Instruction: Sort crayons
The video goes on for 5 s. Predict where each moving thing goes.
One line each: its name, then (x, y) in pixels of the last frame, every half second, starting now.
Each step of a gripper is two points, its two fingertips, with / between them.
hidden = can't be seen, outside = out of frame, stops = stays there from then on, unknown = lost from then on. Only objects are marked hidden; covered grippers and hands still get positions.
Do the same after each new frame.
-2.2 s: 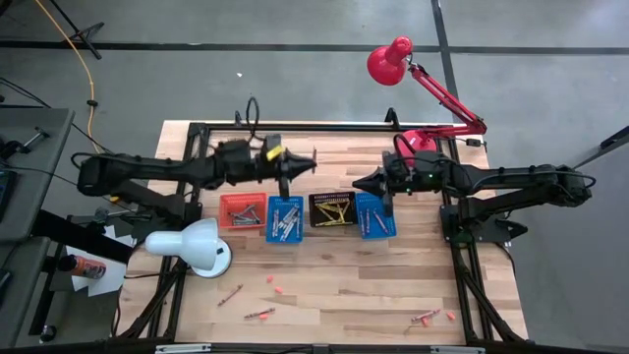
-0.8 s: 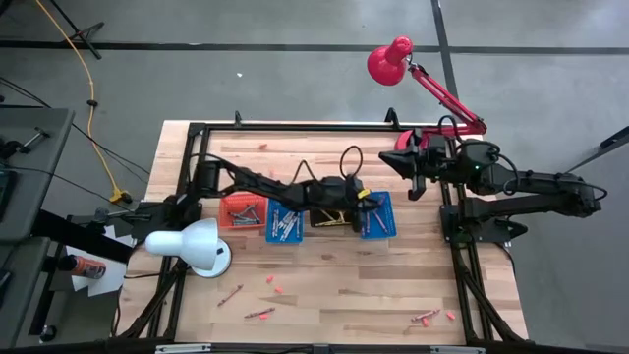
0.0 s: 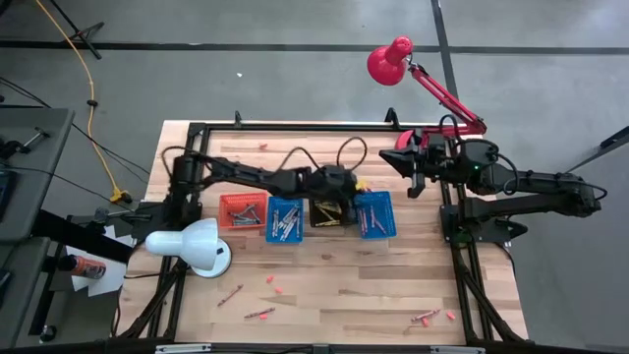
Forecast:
pink crayon: (426, 316) (426, 316) (426, 316) (426, 316) (426, 316) (426, 316) hidden hidden hidden hidden (356, 246)
robot's left gripper: (364, 195)/(367, 204) (333, 177)/(335, 187) (292, 164)/(293, 174) stops
robot's right gripper: (381, 152)/(381, 152) (382, 144)/(382, 144) (381, 147)/(381, 147) (380, 148)/(380, 148) (377, 241)/(377, 241) (436, 312)/(434, 303) (438, 324)/(434, 310) (431, 319)/(429, 309) (432, 310)/(431, 309) (431, 276)/(431, 276) (384, 264)/(384, 264)

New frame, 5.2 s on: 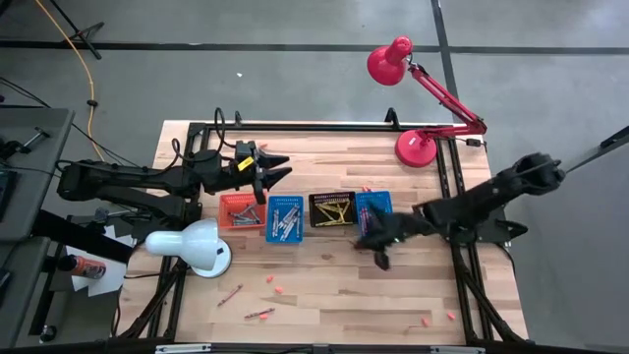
pink crayon: (356, 246) (342, 217) (329, 188) (338, 189) (365, 201) (375, 204) (377, 212) (383, 219) stops
robot's right gripper: (356, 247)/(356, 247) (325, 192)/(325, 192) (324, 178)/(324, 178) (328, 185)/(328, 185) (369, 209)/(369, 209) (376, 214)/(376, 214) (375, 219)/(377, 218) (369, 212)/(373, 211) (357, 184)/(357, 179) (336, 184)/(337, 173) (336, 184)/(337, 174)

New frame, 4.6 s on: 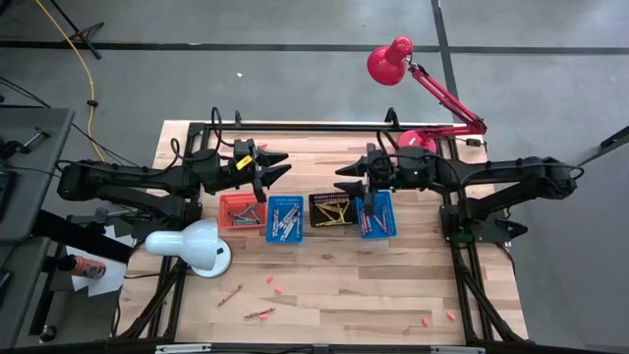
pink crayon: hidden hidden hidden hidden hidden hidden (380, 186) (387, 187) (392, 184) stops
robot's right gripper: (335, 184)/(336, 173) (336, 184)/(337, 174) (338, 182)/(341, 172) (373, 185)/(380, 180) (370, 188)/(376, 184) (370, 192)/(376, 187) (374, 180)/(381, 175) (379, 184)/(386, 179) (389, 187)/(396, 182) (393, 184)/(396, 182) (394, 182)/(394, 182)

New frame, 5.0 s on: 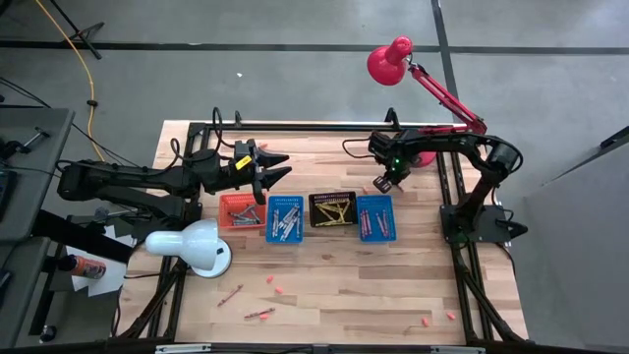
pink crayon: (395, 184) (384, 170) (357, 178) (353, 176) (349, 173) (359, 206) (372, 211) (374, 209) (377, 212) stops
robot's left gripper: (289, 157)/(292, 167) (289, 157)/(292, 167) (289, 158)/(291, 168) (292, 170)/(291, 180) stops
robot's right gripper: (394, 182)/(394, 182) (386, 173)/(386, 173) (357, 179)/(357, 179) (347, 165)/(347, 165) (347, 169)/(347, 169) (356, 207)/(356, 207) (374, 225)/(374, 225) (370, 217)/(370, 217) (375, 209)/(377, 210) (361, 200)/(364, 199) (352, 184)/(353, 175)

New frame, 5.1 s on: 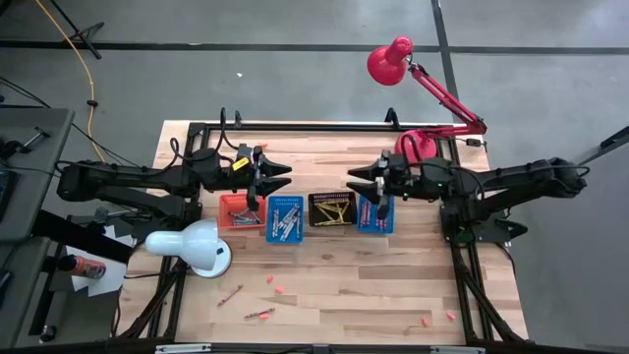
robot's left gripper: (292, 170)/(292, 179) (292, 170)/(292, 179) (291, 163)/(292, 172) (304, 177)/(305, 187) (329, 238)/(328, 251) (300, 285)/(298, 300) (280, 308)/(283, 321) (271, 295)/(278, 306) (271, 301)/(278, 310) (270, 304)/(276, 314) (267, 305)/(273, 314)
robot's right gripper: (348, 183)/(350, 173) (338, 181)/(340, 171) (338, 178)/(340, 168) (340, 174)/(342, 165) (357, 183)/(360, 174) (360, 189)/(363, 180) (360, 187)/(363, 178) stops

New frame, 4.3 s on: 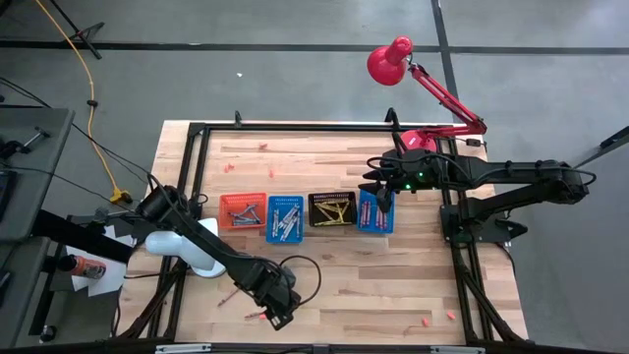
pink crayon: (259, 314) (259, 314) (259, 314) (259, 314) (259, 314) (259, 316) (259, 316) (259, 316) (264, 310) (269, 302) hidden
robot's left gripper: (269, 302)/(275, 312) (267, 308)/(273, 318) (268, 302)/(274, 312) (262, 303)/(268, 313) (264, 301)/(270, 311) (263, 301)/(269, 312) (266, 309)/(266, 310) (266, 309)/(266, 309) (266, 307)/(266, 307) (285, 289)/(285, 289) (324, 232)/(324, 232)

